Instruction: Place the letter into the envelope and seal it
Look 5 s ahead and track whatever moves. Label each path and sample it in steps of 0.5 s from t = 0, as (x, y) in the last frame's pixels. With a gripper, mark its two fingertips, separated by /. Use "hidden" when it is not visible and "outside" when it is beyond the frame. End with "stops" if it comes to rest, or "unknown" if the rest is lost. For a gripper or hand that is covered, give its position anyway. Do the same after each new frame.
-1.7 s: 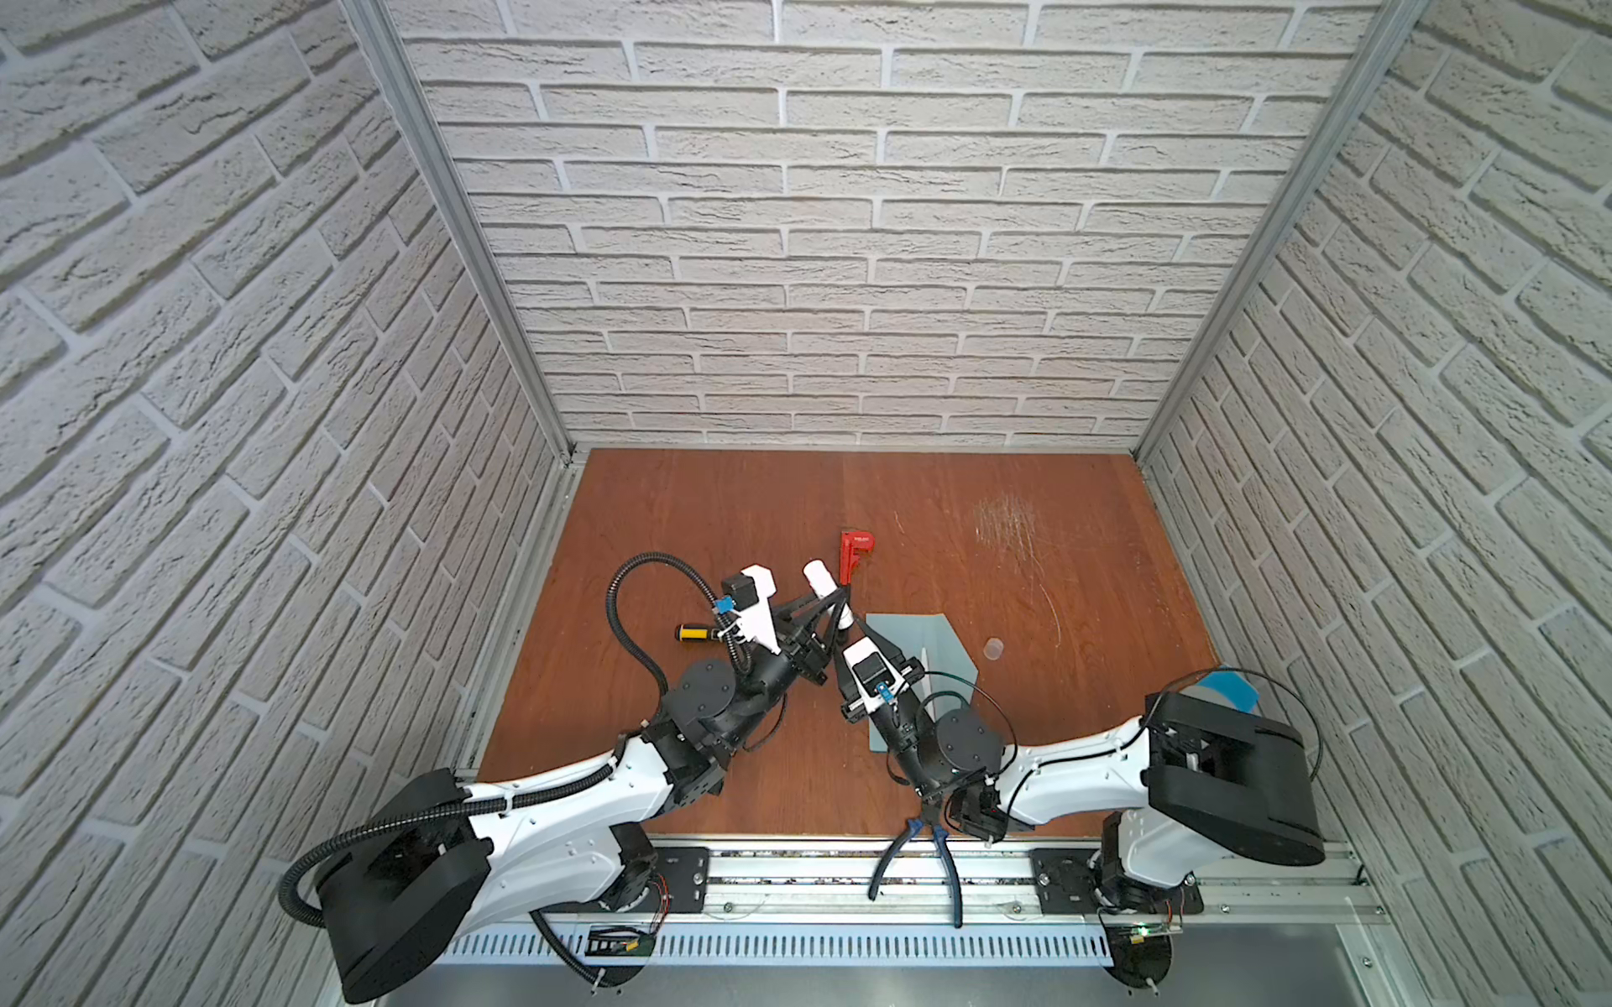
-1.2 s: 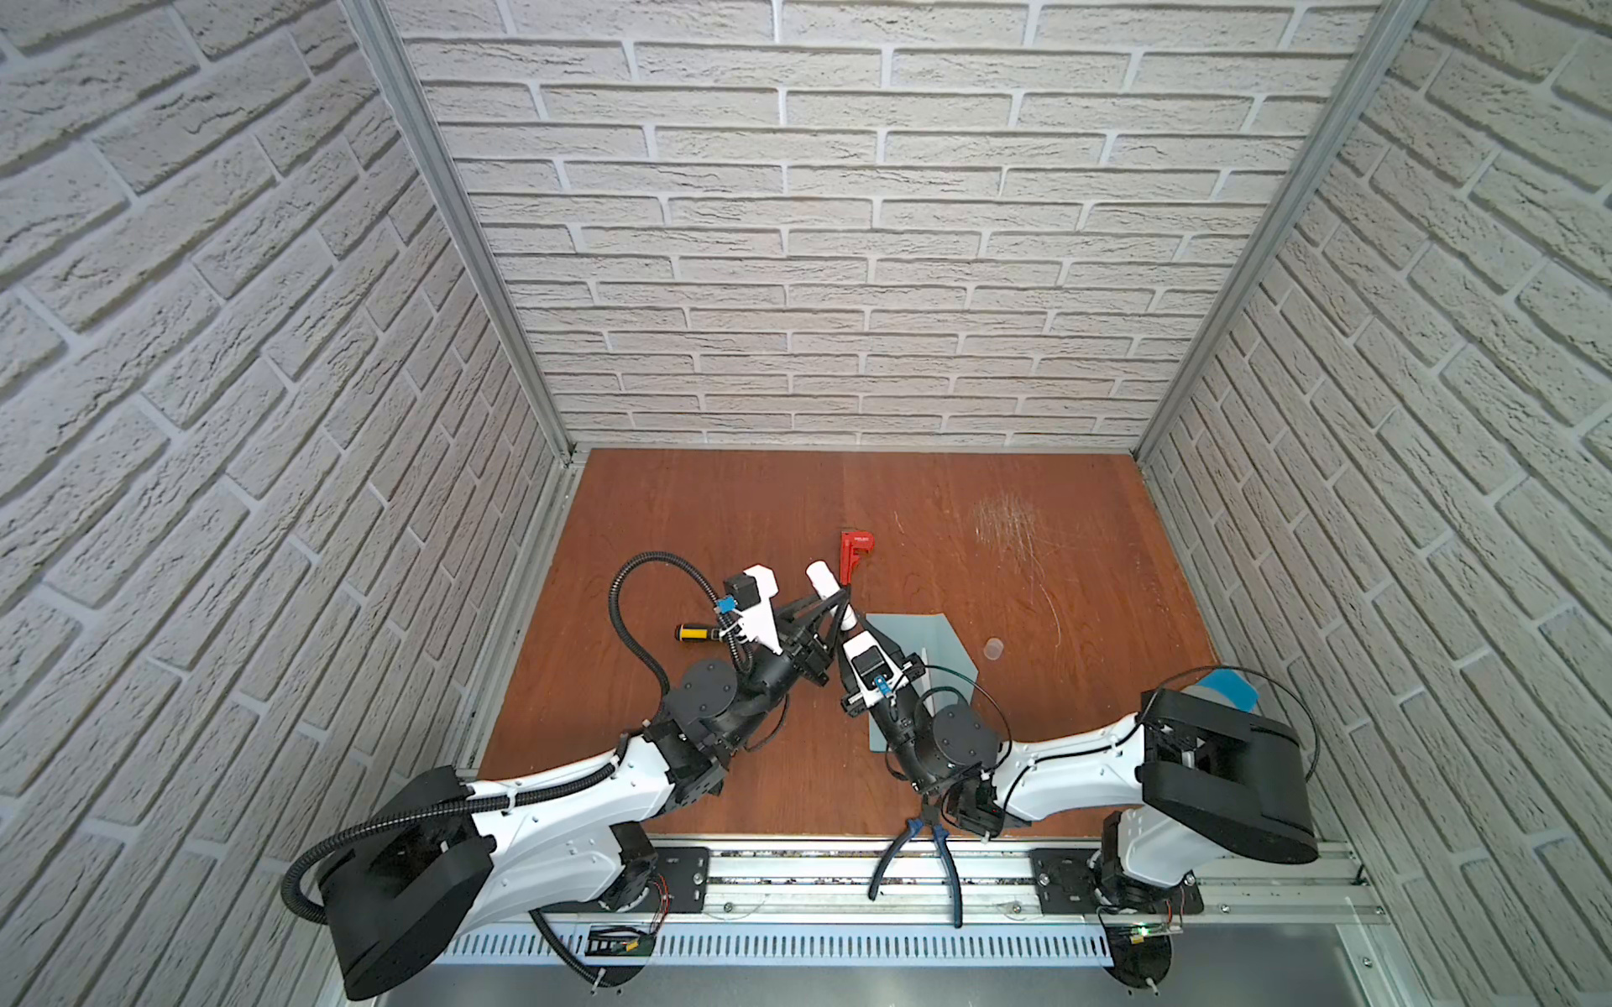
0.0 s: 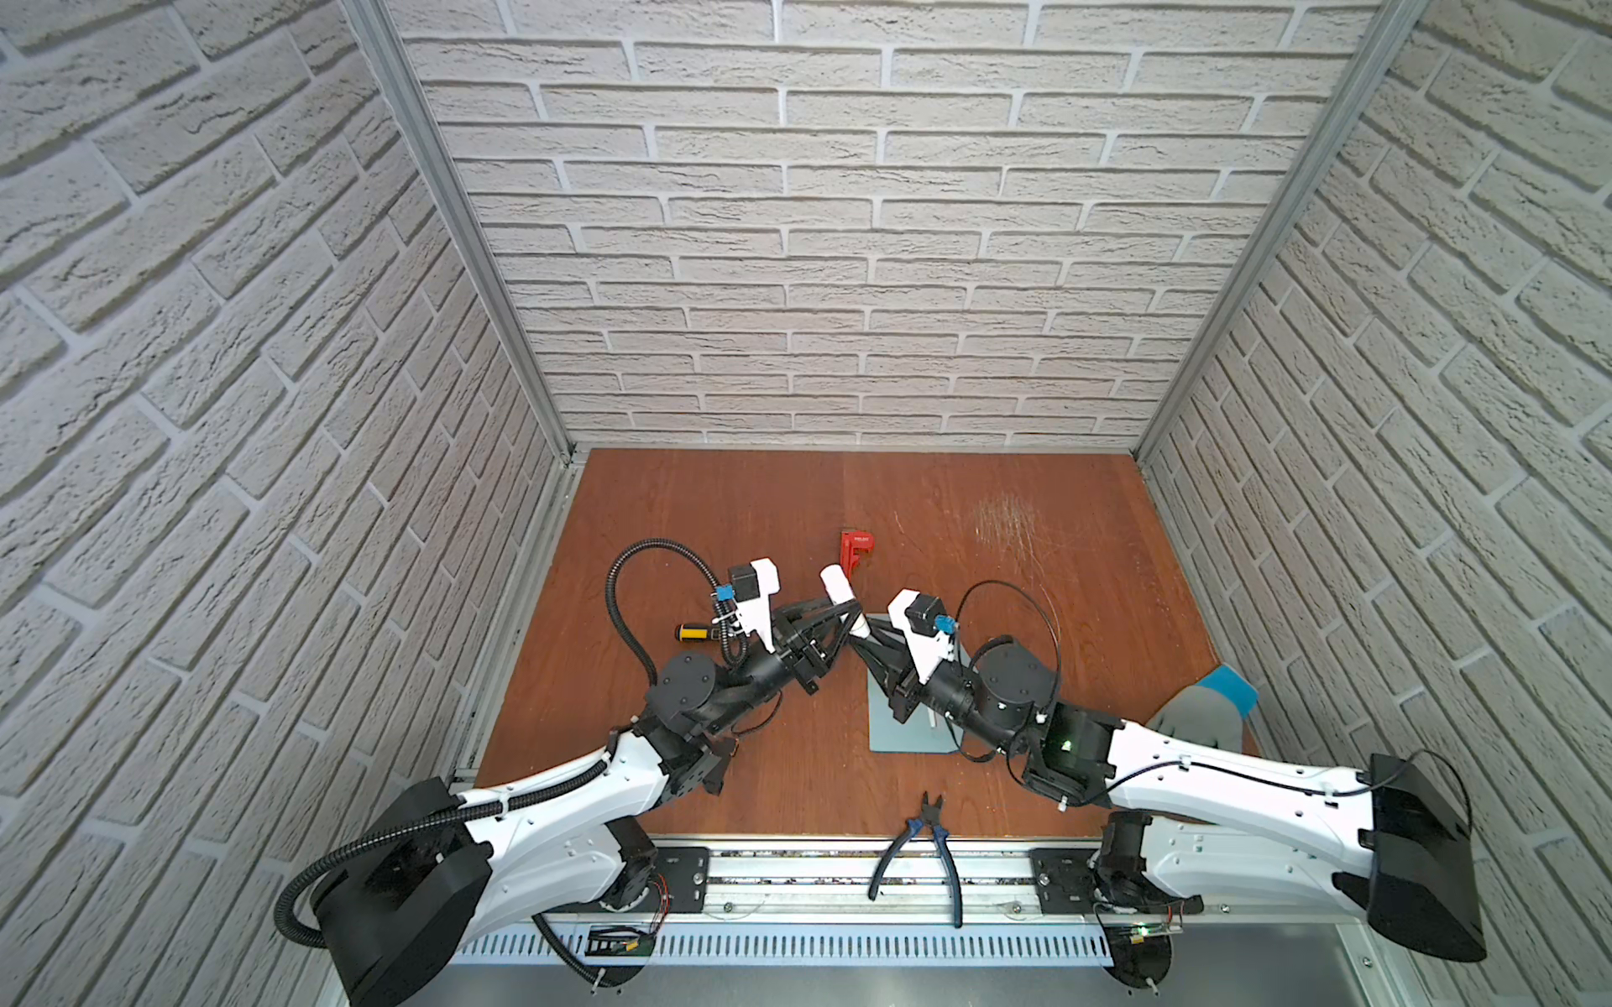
left gripper: (856, 602)/(846, 617) (869, 627)/(859, 640) (874, 634)/(864, 647) (851, 614)/(843, 628) (843, 600)/(837, 615) (847, 597)/(841, 612) stops
right gripper: (849, 634)/(866, 622) (859, 660)/(877, 643) (861, 670)/(879, 650) (852, 659)/(885, 627) (837, 657)/(868, 620) (831, 654)/(855, 620) (835, 645)/(854, 616) (841, 634)/(856, 614) stops

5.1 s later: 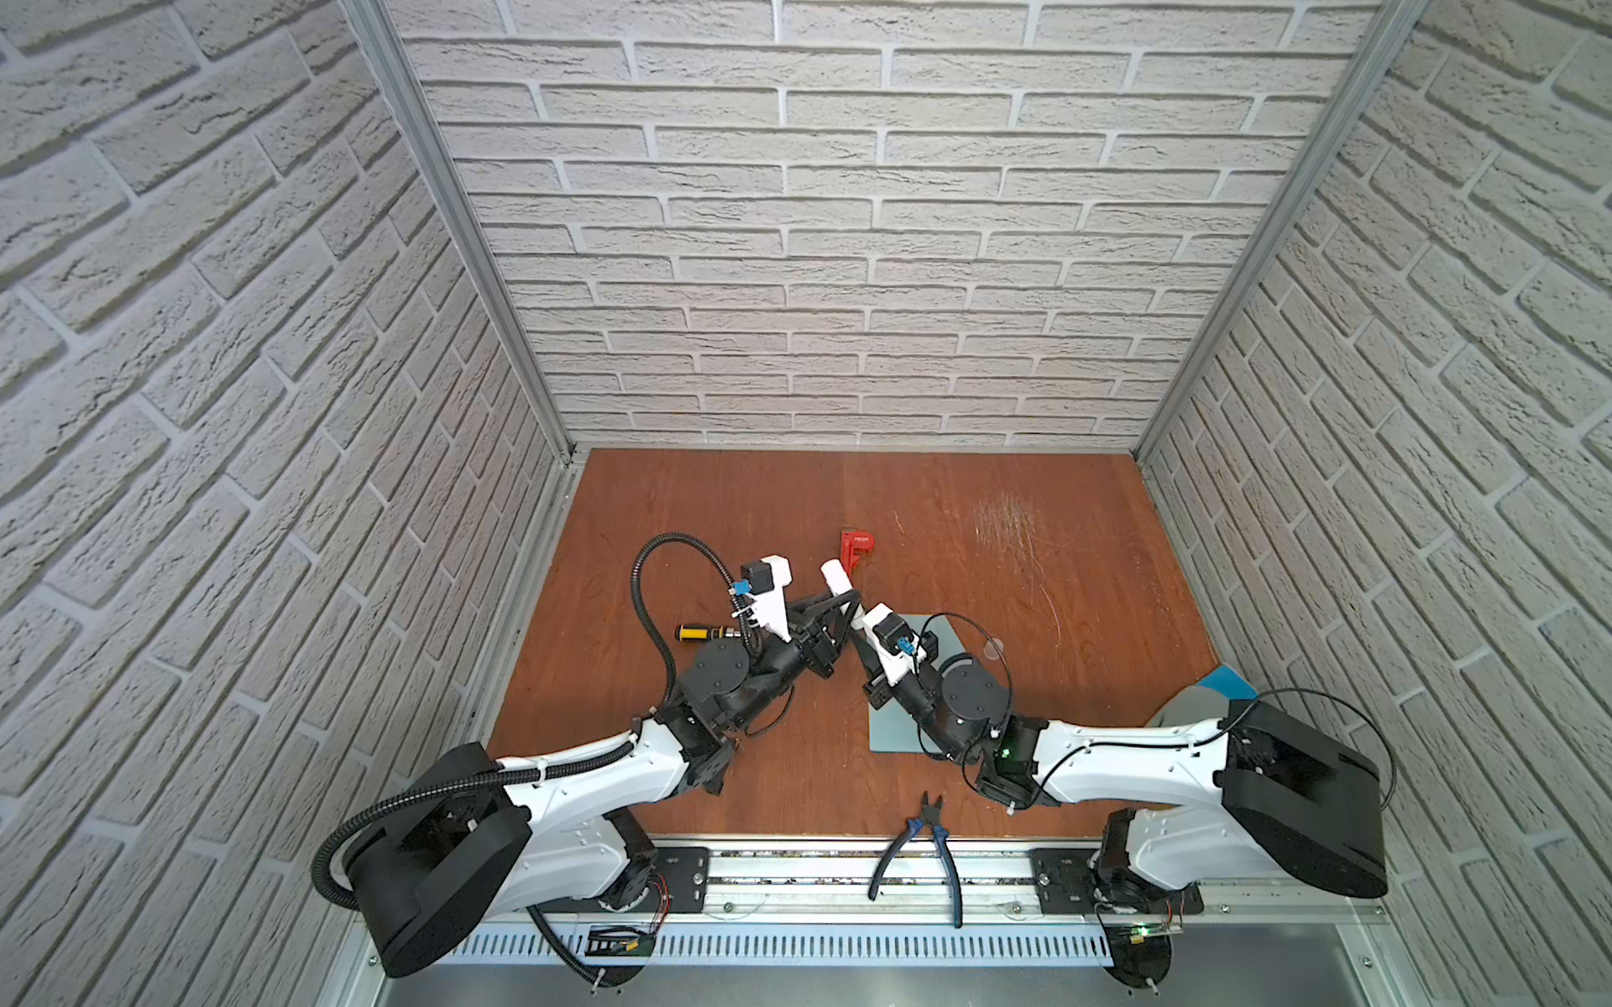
white glue stick: (844, 592) (855, 599) (862, 604) (853, 606) (848, 606) (856, 602) (865, 597) (883, 582) (907, 556) hidden hidden
left gripper: (859, 592)/(851, 607) (869, 600)/(860, 615) (874, 606)/(865, 621) (864, 604)/(859, 619) (858, 601)/(855, 616) (868, 599)/(861, 613) (877, 597)/(868, 610) (876, 597)/(869, 610) (865, 597)/(865, 611) (856, 627)/(858, 641) (863, 658)/(862, 671)
right gripper: (849, 629)/(864, 612) (859, 636)/(876, 620) (868, 648)/(889, 629) (876, 675)/(902, 637) (880, 692)/(910, 642) (872, 663)/(899, 627) (863, 635)/(889, 612) (877, 609)/(899, 592) (902, 581)/(921, 568) (924, 614)/(943, 607) (930, 665)/(950, 660)

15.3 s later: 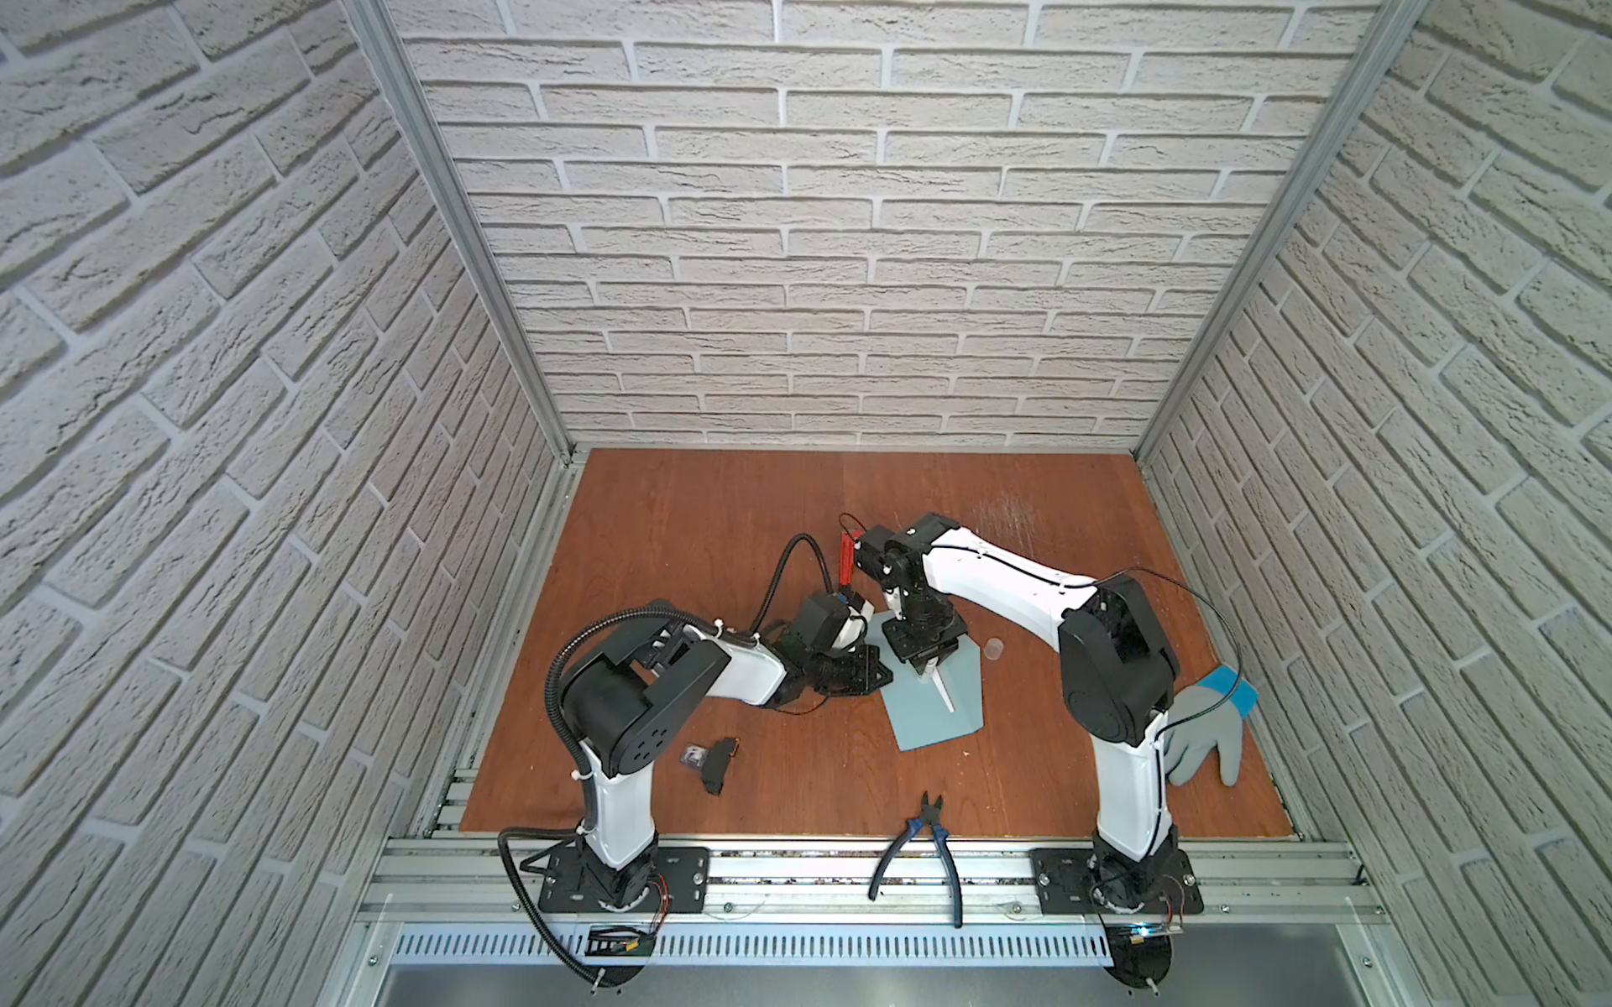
white glue stick: hidden hidden (957, 629) (947, 603) (930, 568) (915, 560) (907, 564) (904, 571) (882, 586) (853, 630) (863, 674)
left gripper: (894, 670)/(889, 680) (896, 663)/(891, 674) (899, 656)/(894, 668) (891, 618)/(890, 633) (899, 596)/(898, 617) (911, 570)/(907, 600) (916, 559)/(912, 584) (915, 556)/(912, 577) (897, 568)/(891, 589) (869, 612)/(862, 632) (877, 653)/(868, 672)
right gripper: (912, 670)/(932, 665) (931, 656)/(946, 645) (951, 642)/(959, 626) (945, 617)/(960, 606) (927, 587)/(947, 577) (915, 582)/(935, 570) (909, 591)/(928, 574) (902, 601)/(927, 582) (935, 622)/(948, 588) (991, 645)/(986, 601) (988, 650)/(990, 623)

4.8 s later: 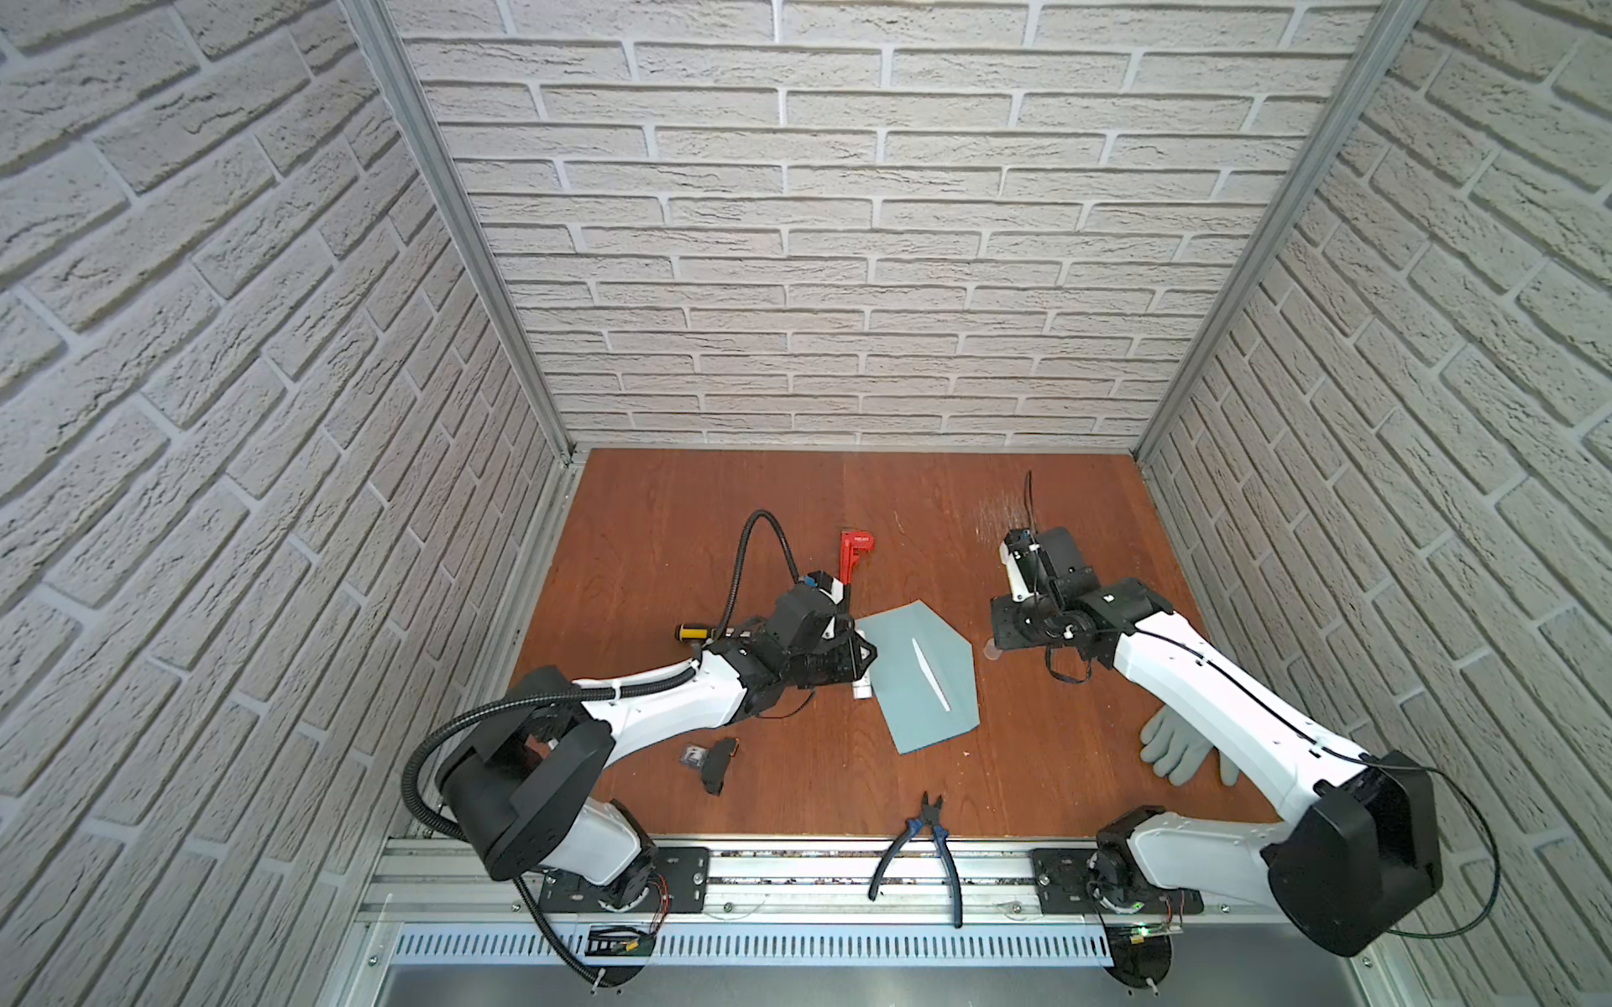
right gripper: (992, 647)/(995, 619) (982, 655)/(982, 629) (977, 659)/(975, 635) (967, 661)/(966, 639) (942, 656)/(946, 637) (928, 664)/(929, 645) (916, 675)/(914, 655) stops

